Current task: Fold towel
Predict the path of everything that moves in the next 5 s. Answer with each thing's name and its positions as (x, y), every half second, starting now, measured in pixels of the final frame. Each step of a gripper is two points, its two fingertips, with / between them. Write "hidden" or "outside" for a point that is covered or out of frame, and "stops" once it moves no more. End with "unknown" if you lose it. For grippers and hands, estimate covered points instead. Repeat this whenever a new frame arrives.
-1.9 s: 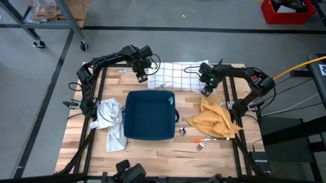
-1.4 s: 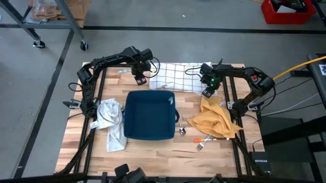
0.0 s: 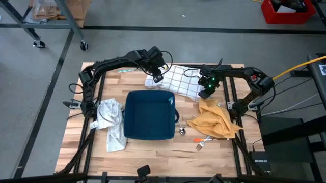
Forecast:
white checkered towel: (177, 81) (178, 80) (179, 81) (179, 81) (179, 81) (179, 81) (179, 81) (180, 80) (180, 80) (177, 83) (174, 88)
dark blue fabric basket: (150, 115) (150, 115) (150, 115) (146, 118) (145, 120) (146, 120) (143, 113) (138, 95) (135, 87) (133, 83) (133, 83)
robot's left gripper: (160, 72)/(161, 74) (168, 78)/(169, 80) (176, 95)/(176, 98) (168, 98)/(168, 101) (171, 91)/(172, 94) (149, 110)/(150, 112) (140, 99)/(142, 101) (132, 78)/(134, 79) (126, 68)/(128, 70) (132, 69)/(134, 71) (143, 81)/(145, 83)
robot's right gripper: (204, 99)/(206, 97) (199, 90)/(202, 88) (206, 82)/(209, 79) (207, 86)/(209, 83) (202, 84)/(204, 81) (202, 84)/(205, 81) (202, 84)/(204, 81) (201, 83)/(204, 80) (200, 86)/(203, 84) (191, 99)/(193, 96) (178, 114)/(179, 111)

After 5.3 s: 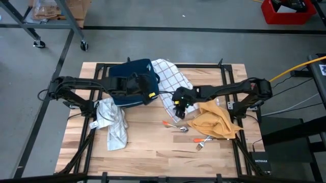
white checkered towel: (175, 89) (175, 90) (176, 90) (176, 90) (176, 90) (175, 93) (174, 101) (174, 109) (168, 110) (168, 110) (169, 113)
orange-handled spoon: (176, 127) (176, 127) (176, 127) (176, 127) (176, 127) (175, 129) (175, 135) (174, 140) (173, 143) (174, 144) hidden
robot's left gripper: (150, 85)/(152, 88) (147, 75)/(148, 78) (135, 84)/(136, 87) (161, 101)/(162, 104) (177, 103)/(178, 105) (176, 109)/(177, 111) (171, 124)/(172, 126) (162, 137)/(162, 140) (150, 136)/(151, 139) (156, 137)/(156, 140) (159, 136)/(159, 139)
robot's right gripper: (173, 109)/(174, 105) (193, 78)/(195, 73) (219, 83)/(222, 78) (196, 96)/(198, 92) (193, 101)/(195, 98) (192, 102)/(194, 99) (190, 106)/(192, 103) (190, 111)/(191, 108) (185, 119)/(186, 115) (185, 131)/(185, 126) (179, 129)/(181, 125)

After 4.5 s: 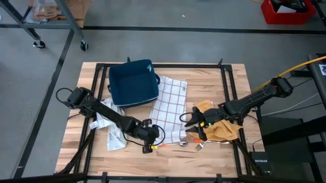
white checkered towel: (168, 110) (169, 113) (170, 115) (169, 118) (169, 118) (169, 118) (169, 118) (169, 118) (169, 119) (169, 119) (167, 126)
orange-handled spoon: (174, 144) hidden hidden hidden (169, 157) (169, 157) (169, 157) (169, 157) (168, 158) (168, 158) hidden
robot's left gripper: (156, 137)/(156, 140) (159, 136)/(159, 139) (157, 132)/(157, 135) (155, 137)/(155, 140) (147, 142)/(146, 145) (148, 140)/(145, 147) (148, 140)/(145, 147) (148, 141)/(144, 147) (148, 140)/(144, 146) (149, 142)/(147, 145) (146, 146)/(146, 146)
robot's right gripper: (185, 131)/(185, 126) (179, 129)/(181, 125) (175, 144)/(177, 140) (174, 152)/(175, 147) (177, 158)/(177, 153) (178, 161)/(177, 156) (176, 165)/(175, 156) (179, 158)/(177, 149) (179, 156)/(177, 147) (179, 154)/(177, 150) (176, 158)/(176, 157)

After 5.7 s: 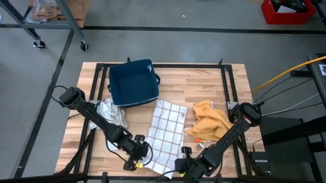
white checkered towel: (165, 136) (167, 127) (167, 123) stops
robot's left gripper: (143, 158)/(143, 158) (154, 135)/(154, 135) (155, 119)/(155, 120) (154, 112)/(155, 118) (158, 108)/(160, 113) (155, 129)/(155, 133) (153, 120)/(154, 124) (158, 108)/(159, 112) (160, 116)/(161, 121) (148, 132)/(147, 137) (146, 132)/(143, 139)
robot's right gripper: (177, 167)/(177, 167) (185, 145)/(185, 144) (184, 128)/(184, 128) (185, 125)/(186, 120) (185, 128)/(188, 121) (176, 142)/(178, 135) (176, 134)/(179, 127) (178, 124)/(181, 117) (176, 136)/(179, 129) (173, 152)/(175, 144) (174, 153)/(177, 145)

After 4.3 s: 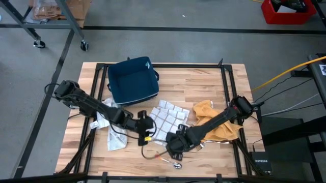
white checkered towel: (168, 124) (168, 124) (167, 124) (166, 126) (162, 132) (156, 142) (162, 136) (163, 138) (159, 146) (164, 142) (167, 140)
robot's left gripper: (153, 128)/(153, 133) (146, 132)/(143, 138) (146, 133)/(143, 139) (146, 133)/(145, 137) (133, 141)/(133, 142) (135, 144)/(135, 144) (144, 128)/(144, 129) (133, 145)/(133, 145) (139, 145)/(139, 145) (147, 134)/(147, 135) (154, 128)/(153, 128)
robot's right gripper: (174, 147)/(176, 140) (173, 156)/(175, 148) (174, 152)/(177, 145) (172, 149)/(172, 147) (163, 160)/(163, 159) (163, 161)/(163, 161) (175, 150)/(175, 149) (166, 167)/(166, 167) (173, 163)/(173, 163) (179, 156)/(179, 156) (184, 149)/(184, 148)

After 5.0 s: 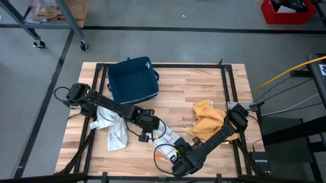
white checkered towel: (167, 140) (167, 139) (167, 139) (167, 137) (167, 136) (166, 135) (166, 136) (165, 136) (165, 137) (162, 134) (162, 134)
robot's left gripper: (154, 128)/(153, 128) (154, 118)/(154, 121) (155, 113)/(155, 118) (152, 123)/(152, 127) (155, 128)/(154, 132) (152, 123)/(152, 126) (161, 115)/(161, 119) (159, 115)/(159, 118) (161, 113)/(161, 117) (145, 115)/(144, 120) (135, 125)/(134, 130)
robot's right gripper: (184, 149)/(184, 148) (182, 146)/(187, 142) (177, 148)/(183, 144) (171, 152)/(176, 148) (173, 150)/(178, 146) (173, 150)/(178, 146) (172, 152)/(177, 148) (172, 152)/(177, 148) (169, 151)/(174, 147) (165, 148)/(170, 143) (164, 140)/(168, 135)

